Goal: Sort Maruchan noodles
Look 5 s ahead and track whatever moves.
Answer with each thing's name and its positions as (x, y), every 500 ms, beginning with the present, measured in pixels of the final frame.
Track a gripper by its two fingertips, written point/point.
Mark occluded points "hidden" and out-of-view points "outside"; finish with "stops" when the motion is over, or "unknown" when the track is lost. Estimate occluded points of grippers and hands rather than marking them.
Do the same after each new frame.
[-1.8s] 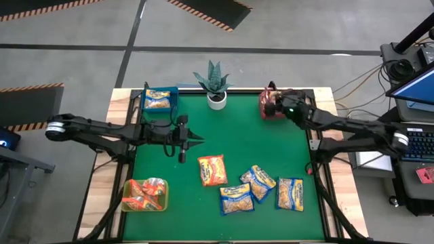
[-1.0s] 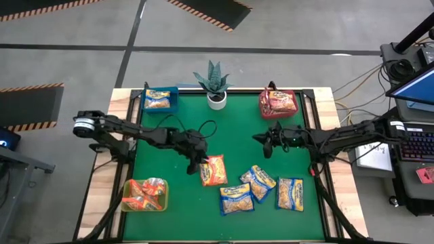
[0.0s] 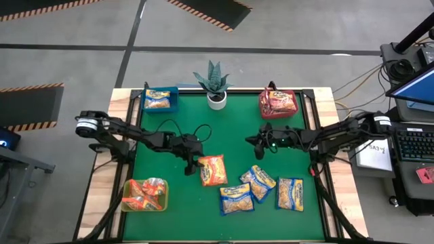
orange noodle packet: (213, 170) (215, 169) (214, 164) (212, 158) (213, 159) (215, 161) (216, 162) (215, 163) (202, 166) (189, 172) (174, 181)
robot's left gripper: (204, 157)/(204, 165) (207, 161)/(207, 166) (204, 158)/(204, 159) (205, 152)/(205, 152) (206, 156)/(206, 156) (208, 157)/(208, 157) (208, 157)/(208, 157) (207, 152)/(206, 157) (187, 135)/(187, 144) (173, 121)/(174, 130) (165, 117)/(165, 126)
robot's right gripper: (245, 140)/(245, 140) (242, 141)/(242, 141) (240, 153)/(240, 153) (238, 154)/(238, 152) (230, 156)/(231, 145) (218, 161)/(216, 152) (213, 164)/(210, 159) (211, 162)/(211, 161) (200, 164)/(199, 163) (189, 172)/(188, 171) (170, 184)/(169, 182)

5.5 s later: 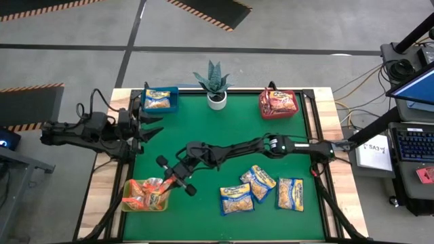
robot's left gripper: (163, 118)/(163, 126) (164, 120)/(164, 128) (165, 120)/(165, 128) (168, 122)/(169, 130) (170, 124)/(170, 132) (177, 153)/(176, 160) (163, 168)/(166, 175) (149, 194)/(157, 205) (148, 190)/(157, 200) (151, 193)/(154, 197) (159, 189)/(159, 189)

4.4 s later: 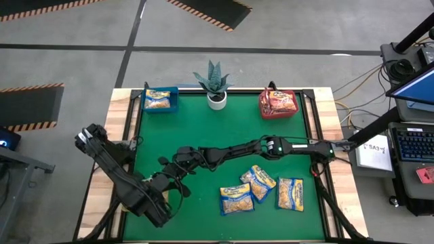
blue noodle packet: (258, 184) (258, 184) (258, 184) (258, 184) (258, 184) (258, 184) (258, 184) (258, 184) (257, 184) (247, 175) (229, 159)
robot's left gripper: (152, 193)/(156, 198) (154, 190)/(154, 190) (159, 193)/(159, 193) (157, 197)/(157, 197) (158, 193)/(158, 193) (156, 185)/(157, 188) (179, 178)/(179, 180) (187, 162)/(187, 164) (190, 158)/(190, 160) (194, 150)/(194, 152) (204, 153)/(204, 155)
robot's right gripper: (158, 192)/(156, 188) (159, 188)/(157, 185) (163, 188)/(161, 185) (167, 186)/(165, 183) (168, 185)/(166, 183) (181, 185)/(179, 183) (212, 185)/(211, 184) (226, 187)/(226, 186) (257, 177)/(258, 175) (255, 178)/(256, 176) (240, 157)/(240, 155)

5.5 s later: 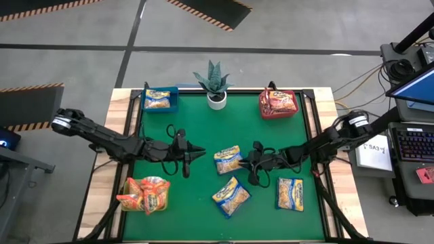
blue noodle packet: (229, 159) (227, 159) (228, 159) (228, 159) (227, 158) (227, 155) (227, 153) (207, 131) hidden hidden hidden
robot's left gripper: (205, 150)/(206, 152) (213, 150)/(215, 155) (214, 152)/(219, 159) (216, 152)/(222, 159) (224, 158)/(227, 163) (226, 160)/(226, 160) (224, 154)/(224, 154) (210, 135)/(210, 135) (177, 105)/(177, 105) (164, 92)/(164, 92) (165, 87)/(165, 87)
robot's right gripper: (238, 164)/(238, 162) (237, 167)/(237, 166) (239, 168)/(240, 166) (239, 168)/(240, 166) (239, 167)/(239, 166) (238, 164)/(238, 162) (243, 153)/(243, 151) (245, 145)/(245, 143) (243, 136)/(244, 134) (244, 129)/(245, 127) (245, 129)/(245, 127)

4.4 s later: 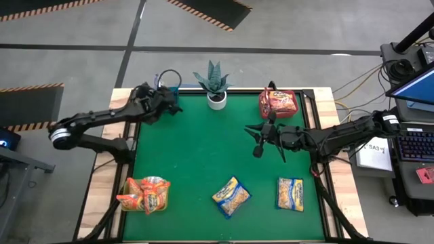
robot's left gripper: (163, 91)/(163, 91) (167, 89)/(167, 89) (164, 88)/(164, 88) (169, 92)/(169, 92) (171, 96)/(171, 96) (174, 92)/(175, 94) (170, 89)/(174, 93) (189, 98)/(192, 105) (208, 141)/(208, 150) (208, 159)/(207, 167) (208, 165)/(208, 173)
robot's right gripper: (244, 129)/(245, 127) (245, 129)/(245, 127) (245, 130)/(246, 128) (245, 130)/(246, 128) (245, 130)/(246, 128) (245, 130)/(246, 128) (245, 130)/(246, 128) (244, 135)/(244, 133) (242, 150)/(242, 148) (234, 176)/(234, 174) (239, 194)/(239, 192)

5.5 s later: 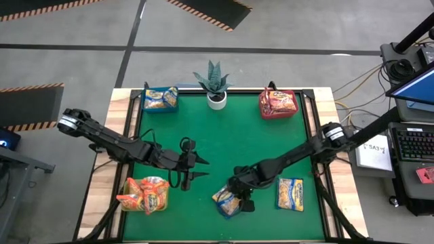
blue noodle packet: (230, 199) (219, 166) (219, 157) (222, 155) (224, 153) (224, 153) (225, 153) (225, 152) (224, 150) (215, 141) (209, 134)
robot's left gripper: (209, 164)/(209, 173) (210, 163)/(209, 171) (209, 155)/(210, 163) (207, 150)/(209, 156) (206, 148)/(209, 156) (211, 148)/(216, 155) (215, 146)/(221, 152) (218, 148)/(222, 152) (220, 149)/(220, 149) (217, 144)/(217, 144) (199, 127)/(199, 127)
robot's right gripper: (235, 197)/(235, 195) (224, 163)/(224, 162) (224, 155)/(225, 155) (232, 152)/(232, 151) (233, 151)/(233, 151) (232, 151)/(233, 151) (232, 152)/(233, 151) (232, 152)/(232, 151) (232, 147)/(232, 146) (238, 134)/(238, 134) (239, 133)/(240, 132)

